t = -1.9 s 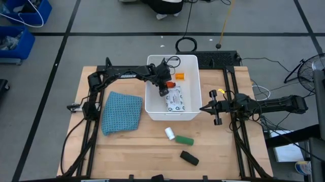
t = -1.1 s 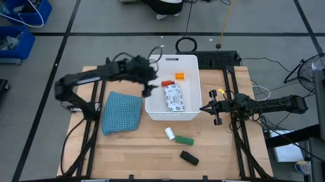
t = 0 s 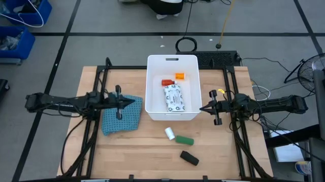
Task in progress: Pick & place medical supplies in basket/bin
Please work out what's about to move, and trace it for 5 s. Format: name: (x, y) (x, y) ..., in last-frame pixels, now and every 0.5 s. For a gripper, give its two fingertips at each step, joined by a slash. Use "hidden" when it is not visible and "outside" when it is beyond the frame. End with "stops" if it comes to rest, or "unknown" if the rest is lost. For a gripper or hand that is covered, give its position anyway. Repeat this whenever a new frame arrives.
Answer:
green bandage roll: (184, 140) (184, 140) (184, 140) (184, 140) (184, 140) (184, 140) (184, 140) (184, 140) (184, 140) (186, 137) (195, 130)
robot's right gripper: (200, 109)/(200, 109) (200, 108)/(200, 108) (204, 108)/(204, 108) (194, 118)/(194, 118) (186, 138)/(186, 130) (186, 141)/(188, 131) (188, 143)/(189, 133) (187, 143)/(189, 134) (186, 142)/(187, 137) (188, 142)/(188, 139) (205, 147)/(204, 145)

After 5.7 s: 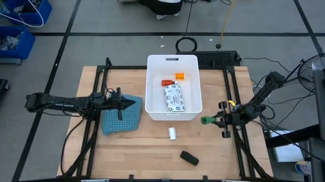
green bandage roll: (209, 120) (210, 117) (197, 95) (182, 79) (172, 78) (171, 81) stops
robot's right gripper: (209, 121)/(209, 120) (211, 116)/(211, 114) (200, 97)/(200, 95) (182, 78)/(182, 76) (173, 79)/(173, 77) (173, 82)/(174, 81) (172, 83)/(175, 78) (175, 78)/(177, 72) (195, 95)/(195, 94) (206, 106)/(206, 106) (204, 114)/(204, 114)

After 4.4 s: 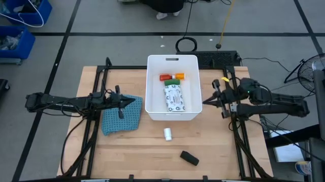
robot's right gripper: (203, 103)/(203, 103) (203, 112)/(203, 112) (205, 121)/(205, 121) (205, 120)/(205, 120) (204, 123)/(204, 123) (199, 145)/(197, 141) (193, 151)/(193, 141) (189, 152)/(192, 143) (188, 155)/(190, 146) (188, 156)/(190, 147) (189, 163)/(192, 154)

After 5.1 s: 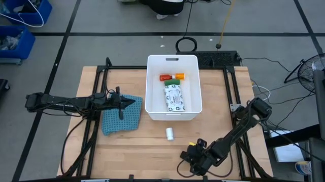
black bandage roll: (189, 158) (188, 158) (191, 154) (198, 145) (202, 124) (206, 102) (193, 84) (182, 89) (175, 94) (177, 94) (172, 93)
robot's right gripper: (189, 162)/(192, 154) (191, 162)/(193, 155) (189, 156)/(189, 153) (202, 143)/(200, 140) (206, 126)/(205, 123) (204, 103)/(204, 101) (185, 78)/(185, 75) (170, 86)/(170, 84) (178, 96)/(178, 94) (183, 92)/(181, 90) (175, 92)/(174, 90)

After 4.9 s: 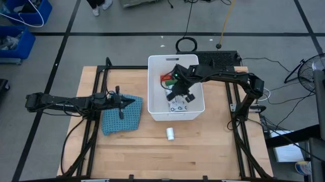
black bandage roll: (174, 94) (167, 89) (163, 86) (162, 90) (162, 96) stops
robot's right gripper: (177, 93)/(176, 92) (167, 86)/(167, 84) (163, 88)/(163, 87) (164, 92)/(164, 91) (164, 98)/(164, 97) (163, 99)/(163, 97) (162, 100)/(164, 95) (166, 93)/(166, 85) (187, 83)/(187, 83) (195, 94)/(195, 94) (201, 95)/(201, 95)

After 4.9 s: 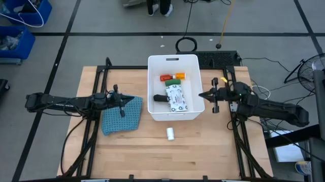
white pill bottle: (171, 133) (171, 133) (171, 133) (171, 133) (171, 133) hidden (171, 133) (171, 134) (167, 134) (161, 133) (155, 132)
robot's left gripper: (134, 97)/(134, 98) (134, 96)/(134, 97) (139, 110)/(139, 110) (159, 128)/(158, 129) (172, 133)/(167, 137) (174, 130)/(163, 133) (177, 135)/(165, 137) (176, 136)/(165, 139) (173, 136)/(165, 137) (172, 138)/(166, 139) (165, 132)/(160, 136)
robot's right gripper: (199, 94)/(199, 94) (205, 101)/(205, 101) stops

